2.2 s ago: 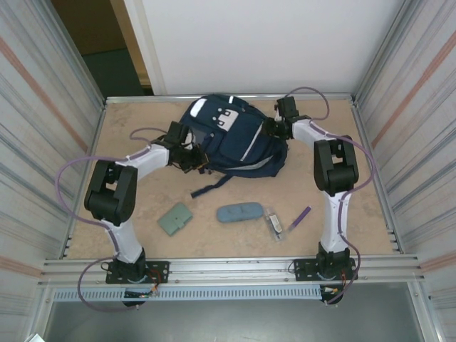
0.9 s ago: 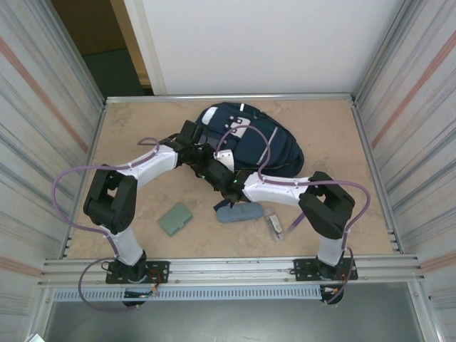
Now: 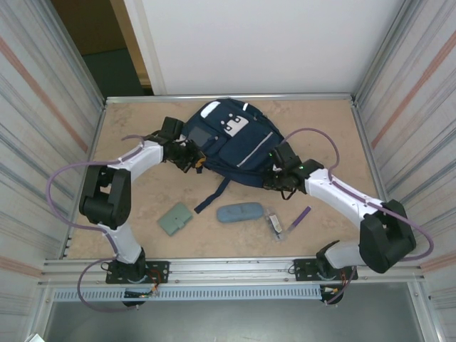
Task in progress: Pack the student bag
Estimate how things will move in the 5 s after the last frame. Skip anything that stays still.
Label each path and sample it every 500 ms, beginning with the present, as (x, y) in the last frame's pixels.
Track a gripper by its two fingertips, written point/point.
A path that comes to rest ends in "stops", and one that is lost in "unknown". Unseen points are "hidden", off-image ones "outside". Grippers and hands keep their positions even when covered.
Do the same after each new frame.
robot's left gripper: (203, 159)/(203, 159) (182, 151)/(191, 140) (197, 173)/(204, 165) (196, 157)/(196, 157) (184, 166)/(193, 157) (194, 171)/(196, 170) (197, 169)/(198, 168) (186, 166)/(197, 160) (199, 160)/(209, 153) (206, 146)/(206, 146) (214, 134)/(214, 134)
robot's right gripper: (267, 181)/(268, 182) (236, 185)/(237, 185) (205, 184)/(206, 184) (247, 178)/(248, 178) (211, 177)/(211, 177) (206, 182)/(207, 182) (266, 174)/(266, 174) (276, 169)/(287, 168) (277, 155)/(295, 154) (269, 158)/(284, 154) (264, 156)/(273, 153)

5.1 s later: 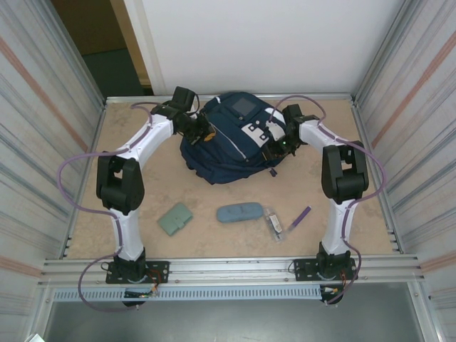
navy blue backpack: (234, 138) (239, 140) (245, 142) (249, 139) (247, 141) (244, 145) (243, 148) (245, 149) (247, 149) (248, 148) (254, 150)
robot's left gripper: (214, 134)/(214, 134) (213, 132)/(213, 132) (216, 133)/(216, 133) (217, 135)/(217, 135) (218, 140)/(218, 140) (215, 145)/(215, 145) (214, 145)/(214, 145) (214, 144)/(214, 144) (214, 143)/(214, 143) (217, 140)/(217, 140) (222, 140)/(224, 137)
robot's right gripper: (266, 156)/(271, 154) (268, 158)/(269, 158) (258, 173)/(258, 173) (278, 158)/(291, 158) (276, 162)/(289, 164) (271, 158)/(281, 160) (264, 177)/(271, 177) (264, 181)/(269, 181) (265, 184)/(265, 184) (257, 176)/(258, 176) (233, 181)/(236, 180)

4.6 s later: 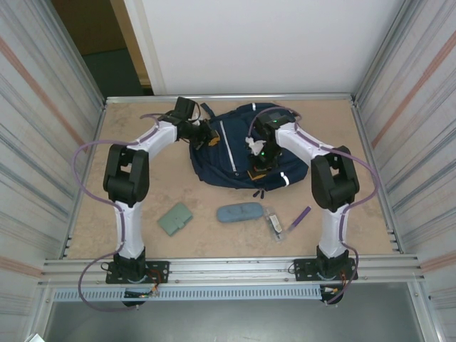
robot's left gripper: (219, 139)/(219, 139) (221, 140)/(225, 134) (225, 159)/(233, 155) (229, 175)/(238, 172) (226, 179)/(234, 176) (231, 171)/(240, 168) (238, 167)/(238, 167) (220, 164)/(221, 164) (222, 163)/(222, 163) (237, 167)/(237, 167) (216, 159)/(216, 159)
robot's right gripper: (253, 178)/(253, 177) (234, 181)/(240, 180) (254, 167)/(264, 163) (251, 179)/(254, 167) (246, 168)/(246, 168) (246, 156)/(247, 156) (247, 154)/(248, 154) (252, 154)/(252, 154) (251, 160)/(255, 149) (239, 167)/(242, 157) (244, 163)/(244, 162)

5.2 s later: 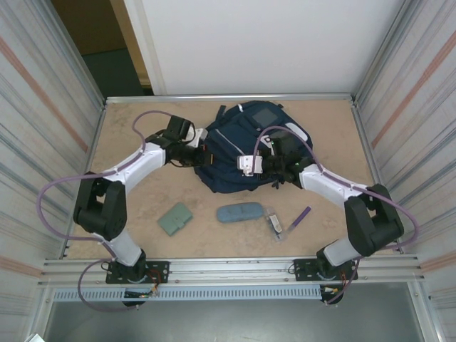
navy blue backpack: (250, 148) (228, 148) (228, 147) (229, 145) (233, 144) (237, 146) (237, 146) (245, 152) (249, 152) (242, 149) (242, 149)
robot's left gripper: (210, 160)/(210, 160) (239, 165)/(239, 165) (247, 166)/(247, 166) (230, 169)/(230, 169) (228, 172)/(228, 172) (244, 167)/(244, 167) (209, 159)/(209, 159) (235, 166)/(235, 166) (219, 164)/(220, 164) (197, 155)/(206, 154) (234, 142)/(246, 161)
robot's right gripper: (244, 163)/(244, 162) (255, 162)/(257, 151) (250, 170)/(252, 157) (250, 163)/(250, 162) (255, 166)/(256, 158) (246, 167)/(247, 157) (251, 160)/(251, 160) (241, 170)/(243, 158) (240, 166)/(241, 163) (234, 172)/(241, 156) (283, 145)/(310, 147)

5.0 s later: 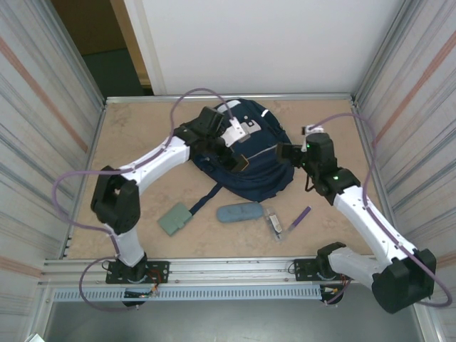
navy blue backpack: (242, 149) (239, 149) (237, 145) (227, 142) (227, 143) (225, 145) (226, 148) (232, 151) (234, 150) (232, 148) (231, 146)
blue-grey glasses case: (239, 212) (239, 212) (239, 212) (239, 212) (234, 214) (235, 196) (243, 162) (246, 148) (244, 147) hidden hidden
robot's left gripper: (234, 142)/(246, 161) (255, 154)/(260, 170) (245, 135)/(245, 135) (227, 119)/(227, 119) (224, 122)/(224, 122) (222, 123)/(222, 123) (222, 120)/(223, 120) (241, 123)/(241, 123) (237, 120)/(237, 120) stops
robot's right gripper: (282, 145)/(309, 146) (289, 162)/(313, 170) (265, 181)/(286, 181) (241, 223)/(251, 202) (244, 224)/(247, 207) (239, 219)/(243, 206) (244, 169)/(255, 164) (235, 148)/(244, 158) (239, 141)/(248, 155) (234, 147)/(241, 157) (221, 137)/(223, 141)

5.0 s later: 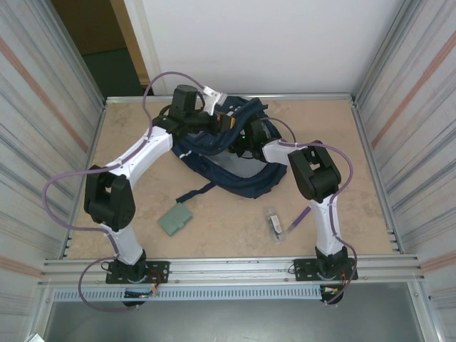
navy blue backpack: (231, 146) (229, 145) (229, 143) (230, 144) (228, 145) (228, 145) (224, 145) (223, 147) stops
green wallet: (175, 219) (175, 219) (175, 219) (175, 219) (173, 216) (188, 218) (239, 171) (232, 154) (234, 146) stops
robot's left gripper: (234, 119)/(235, 119) (224, 116)/(224, 116) (226, 122)/(226, 122) (226, 124)/(226, 124) (227, 129)/(227, 130) (225, 129)/(226, 129) (223, 122)/(223, 122) (223, 124)/(224, 124) (220, 125)/(221, 125) (222, 125)/(222, 125) (224, 128)/(224, 128)
robot's right gripper: (221, 137)/(223, 140) (235, 144)/(240, 150) (208, 224)/(211, 208) (183, 229)/(178, 211) (176, 224)/(174, 216) (190, 222)/(192, 217) (239, 172)/(239, 171) (229, 150)/(229, 150) (234, 150)/(237, 140) (244, 153)/(250, 152) (238, 154)/(242, 155)

